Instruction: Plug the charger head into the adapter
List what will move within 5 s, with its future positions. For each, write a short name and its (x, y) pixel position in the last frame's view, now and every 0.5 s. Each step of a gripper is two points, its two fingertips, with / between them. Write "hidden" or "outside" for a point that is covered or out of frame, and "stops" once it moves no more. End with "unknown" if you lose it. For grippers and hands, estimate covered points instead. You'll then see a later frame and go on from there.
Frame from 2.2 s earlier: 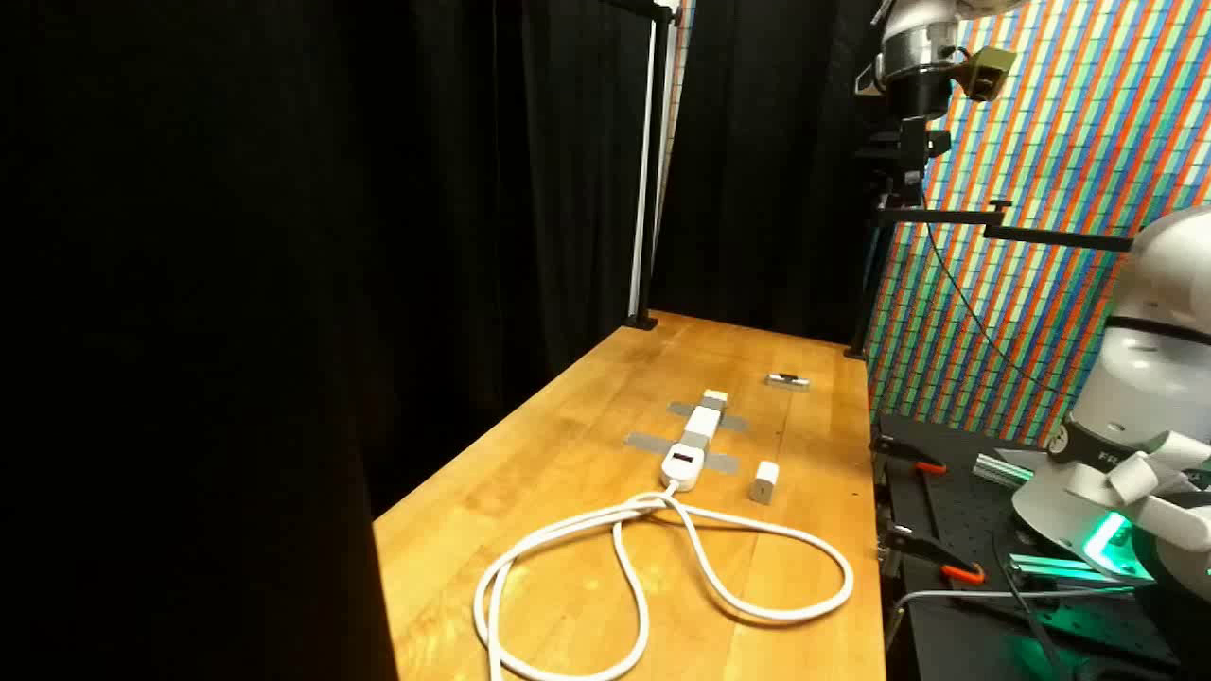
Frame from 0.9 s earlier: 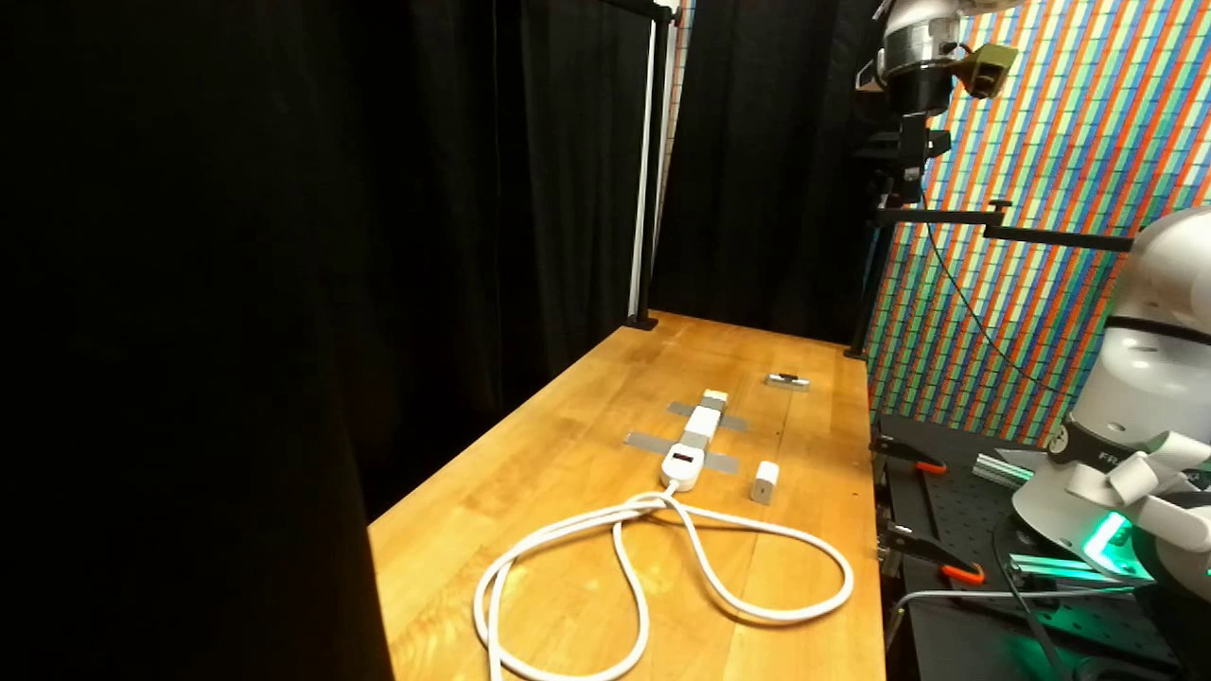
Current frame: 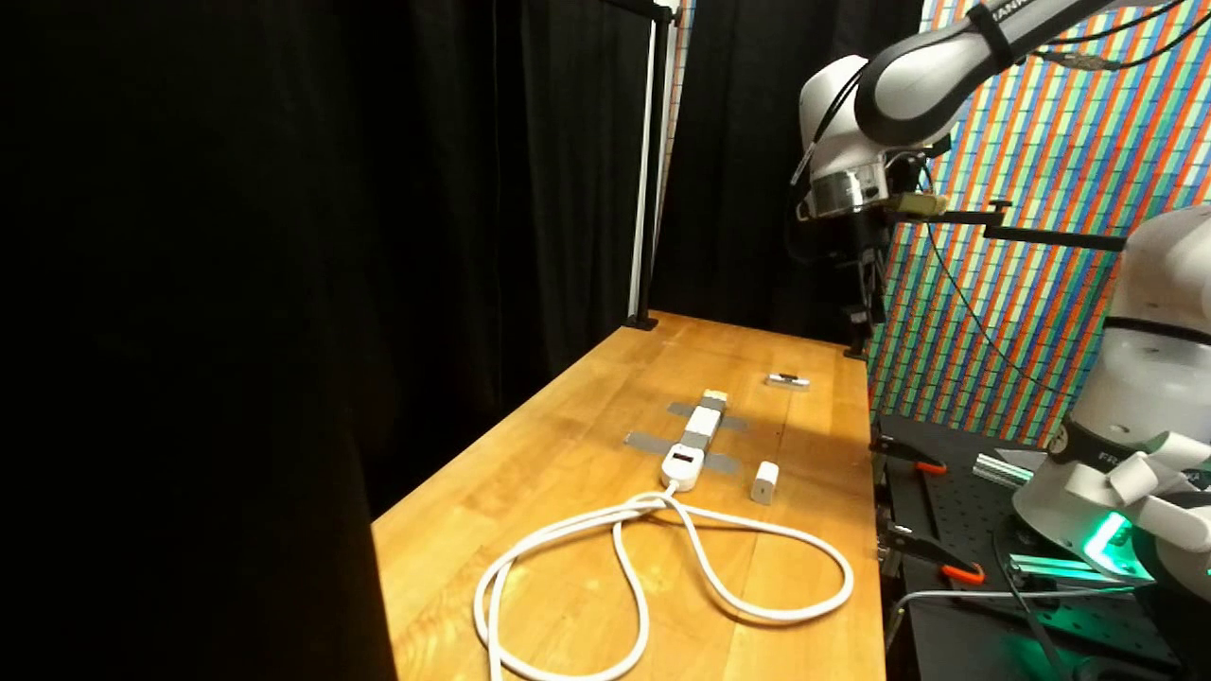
white charger head: (764, 482) (764, 482) (764, 482) (757, 482) (747, 480) (731, 477) (715, 475) stops
gripper: (878, 320)/(866, 335) (842, 396)/(838, 416) (815, 452)/(814, 457) (803, 485)/(803, 488) (767, 480)/(767, 482) (766, 469)/(765, 472) (774, 459)/(775, 466) (757, 432)/(747, 451) (773, 416)/(743, 441) (791, 421)/(752, 446) (777, 424)/(736, 447)

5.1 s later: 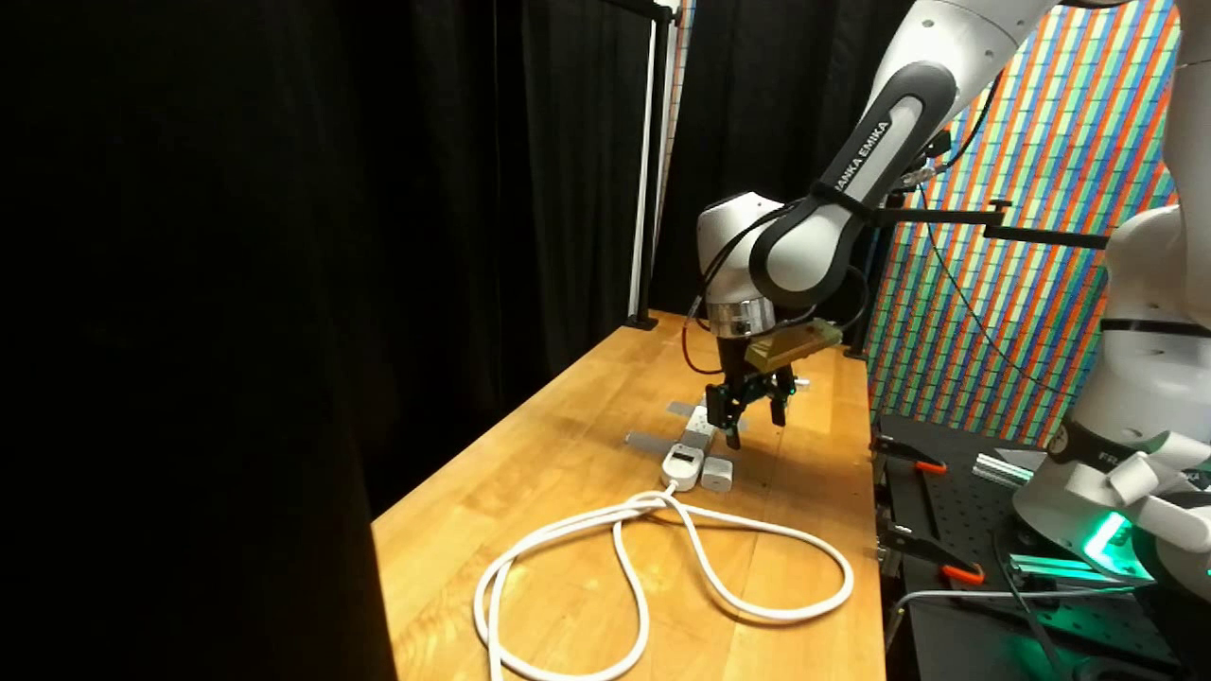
white charger head: (715, 475) (714, 475) (713, 475) (713, 475) (718, 476) (725, 477) (737, 479) (741, 480) (745, 482) stops
gripper: (777, 424)/(737, 447) (788, 440)/(739, 462) (793, 463)/(733, 477) (770, 459)/(711, 459) (761, 468)/(703, 464) (762, 487)/(703, 482) (780, 498)/(720, 493) (791, 495)/(730, 493) (782, 480)/(725, 486) (763, 478)/(716, 479) (759, 491)/(727, 491)

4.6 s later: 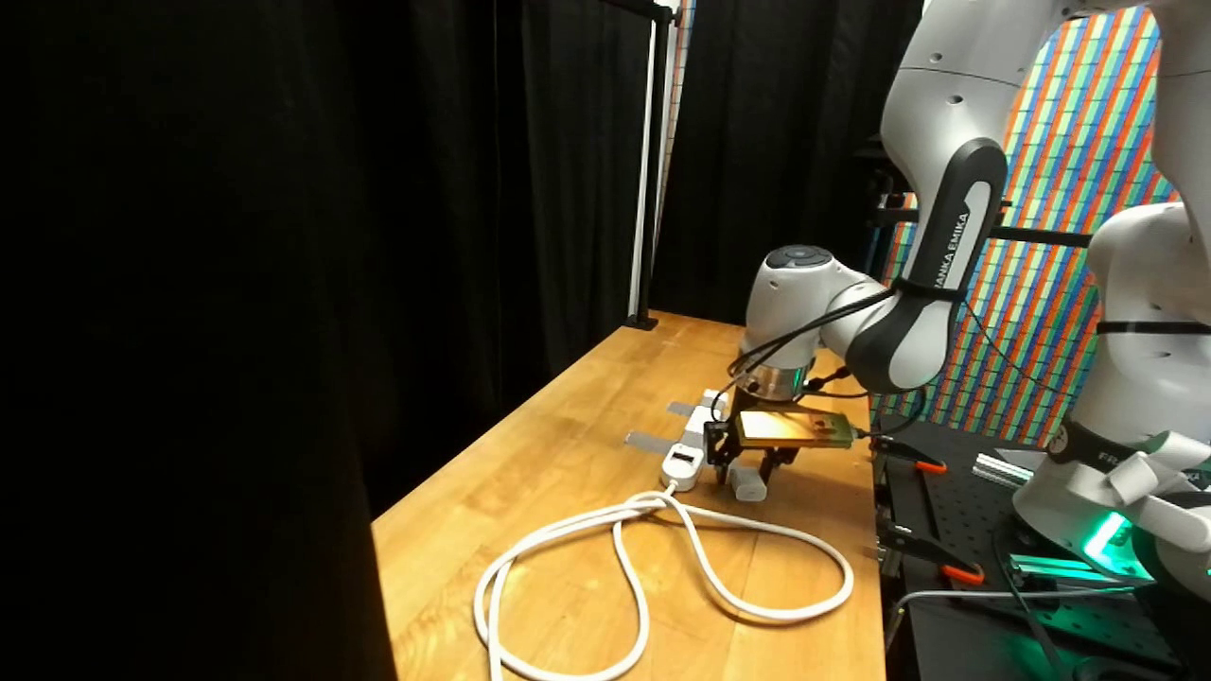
white charger head: (747, 482) (749, 486) (751, 486) (751, 484) (753, 468) (744, 421) (755, 392) (762, 388) (764, 388) (745, 393) (733, 396)
gripper: (761, 480)/(720, 481) (765, 496)/(726, 496) (771, 505)/(729, 505) (763, 501)/(734, 503) (766, 483)/(739, 486) (755, 435)/(730, 434) (773, 400)/(749, 398) (784, 394)/(759, 395) (788, 390)/(761, 395) (768, 396)/(741, 399) (738, 398)/(710, 395)

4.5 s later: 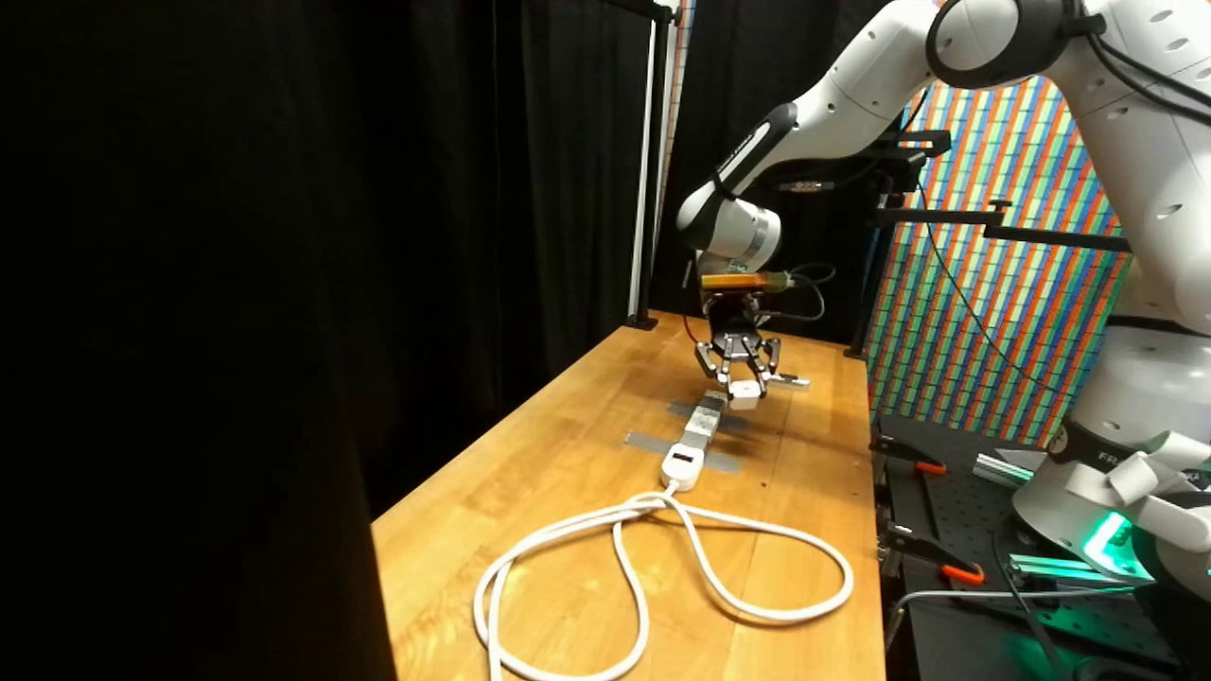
white charger head: (744, 393) (733, 397) (722, 400) (716, 401) (712, 402) (708, 407) (704, 408) (704, 407) (705, 407) (707, 404) (720, 380)
gripper: (765, 397)/(737, 399) (737, 398)/(710, 395) (738, 404)/(710, 401) (736, 408)/(708, 404) (730, 408)/(702, 403) (727, 414)/(700, 409) (722, 413)/(695, 409) (721, 412)/(695, 407) (722, 412)/(695, 407) (725, 410)/(697, 406) (748, 373)/(718, 369)

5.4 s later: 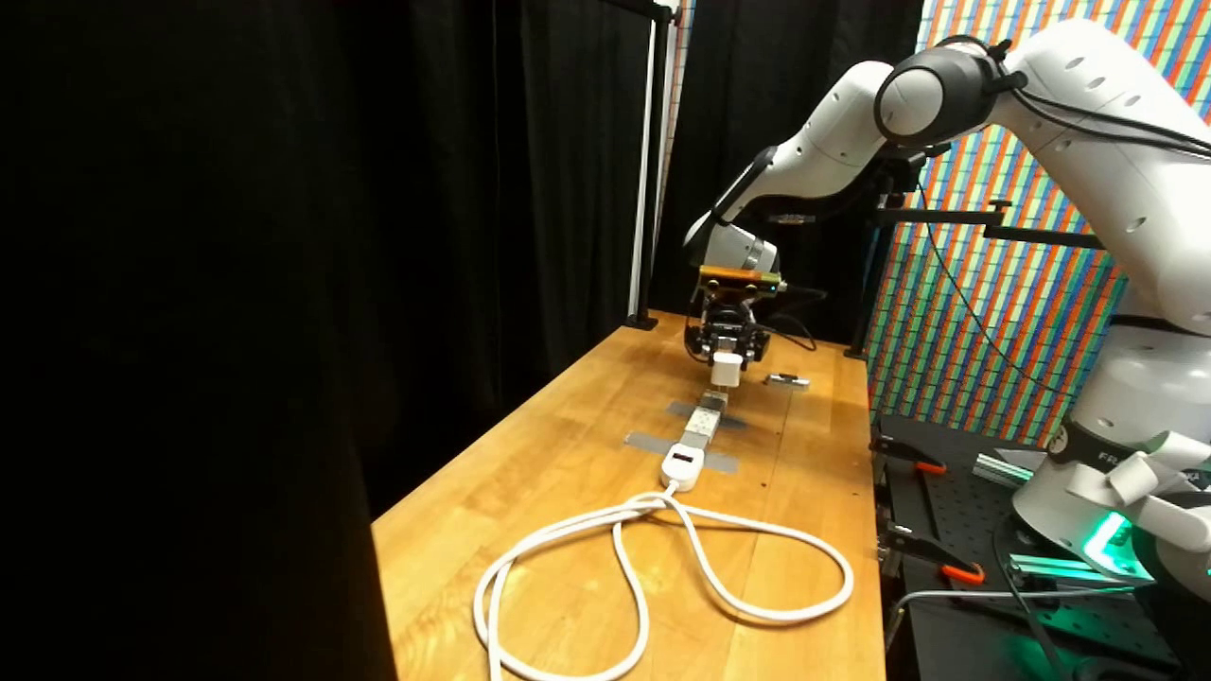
white charger head: (727, 369) (715, 383) (703, 397) (698, 404) stops
gripper: (747, 367)/(718, 364) (722, 386)/(694, 383) (716, 398)/(689, 396) (717, 405)/(689, 404) (716, 406)/(689, 405) (717, 409)/(690, 407) (718, 410)/(690, 408) (730, 411)/(679, 406) (729, 412)/(678, 405) (721, 381)/(672, 376) (711, 368)/(662, 362)

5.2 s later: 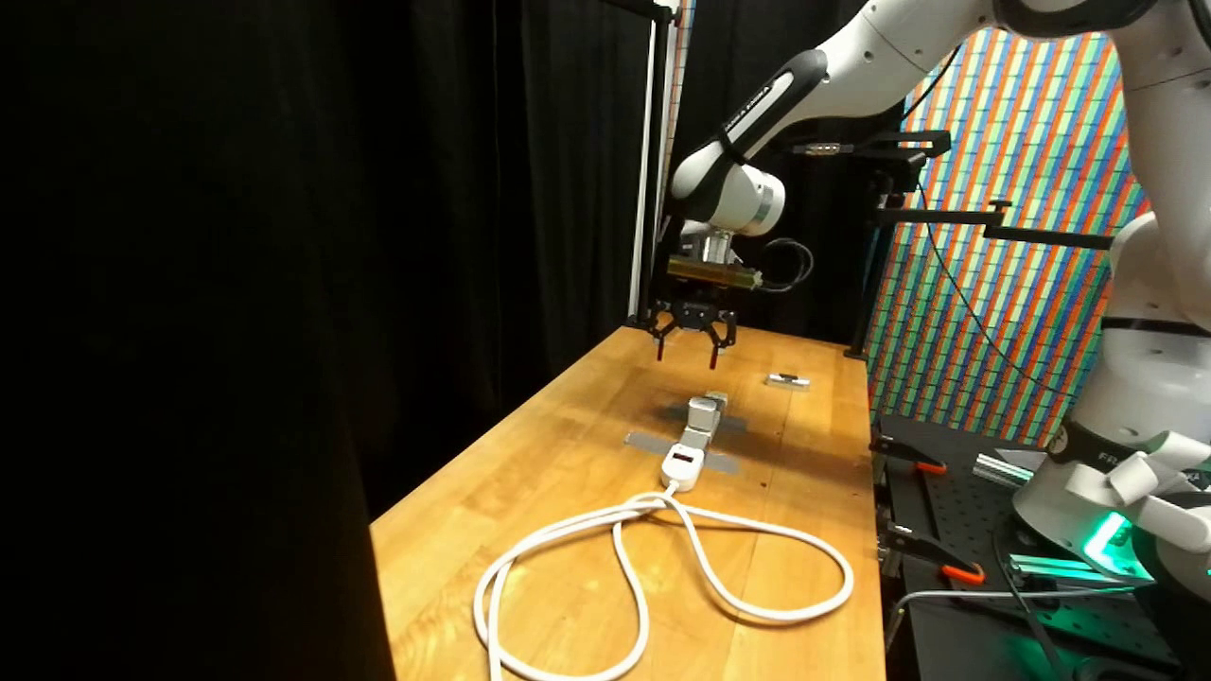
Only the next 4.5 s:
gripper: (712, 369)/(663, 362) (714, 385)/(690, 382) (705, 386)/(704, 386) (711, 399)/(709, 399) (713, 406)/(711, 406) (713, 406)/(710, 405) (713, 403)/(711, 403) (712, 406)/(710, 406) (713, 406)/(710, 405) (724, 401)/(694, 396)

